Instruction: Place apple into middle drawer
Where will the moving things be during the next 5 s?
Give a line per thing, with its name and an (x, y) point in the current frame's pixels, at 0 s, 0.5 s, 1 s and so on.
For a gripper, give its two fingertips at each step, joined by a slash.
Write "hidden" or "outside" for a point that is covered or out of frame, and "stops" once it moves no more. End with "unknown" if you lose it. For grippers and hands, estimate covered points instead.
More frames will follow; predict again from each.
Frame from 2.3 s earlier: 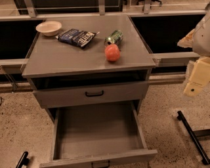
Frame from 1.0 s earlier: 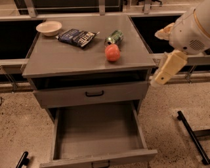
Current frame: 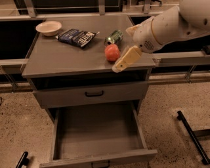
red apple: (113, 53) (113, 53) (113, 53) (113, 53) (113, 53) (113, 53) (111, 52) (110, 52) (109, 52) (107, 55) (104, 57)
robot gripper: (114, 70)/(126, 31) (108, 67)/(121, 31) (106, 66)/(119, 31) (105, 65)/(120, 35) (105, 65)/(123, 39) (104, 65)/(121, 40) (102, 61)/(115, 42) (101, 57)/(109, 45) (101, 57)/(110, 45) (99, 60)/(106, 47) (97, 64)/(103, 49)

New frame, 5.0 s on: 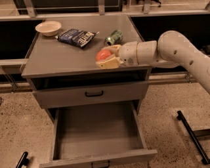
red apple: (104, 57) (101, 71) (100, 75) (101, 84) (103, 98) (105, 102) (108, 110) (111, 122) (112, 127) (105, 130) (100, 134)
robot gripper: (97, 64)/(103, 49) (94, 79)/(98, 62) (93, 85)/(96, 66) (93, 93)/(97, 75) (96, 107)/(99, 89) (99, 111)/(101, 93) (102, 118)/(104, 102) (105, 130)/(107, 114) (107, 135)/(108, 119) (100, 138)/(101, 123) (95, 141)/(97, 127)

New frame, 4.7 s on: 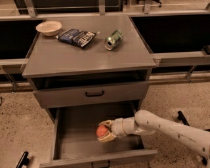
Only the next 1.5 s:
red apple: (103, 131) (99, 135) (95, 139) (98, 141)
robot gripper: (98, 139)/(99, 124) (94, 143)/(96, 128) (91, 146)/(93, 132) (92, 152)/(97, 125)

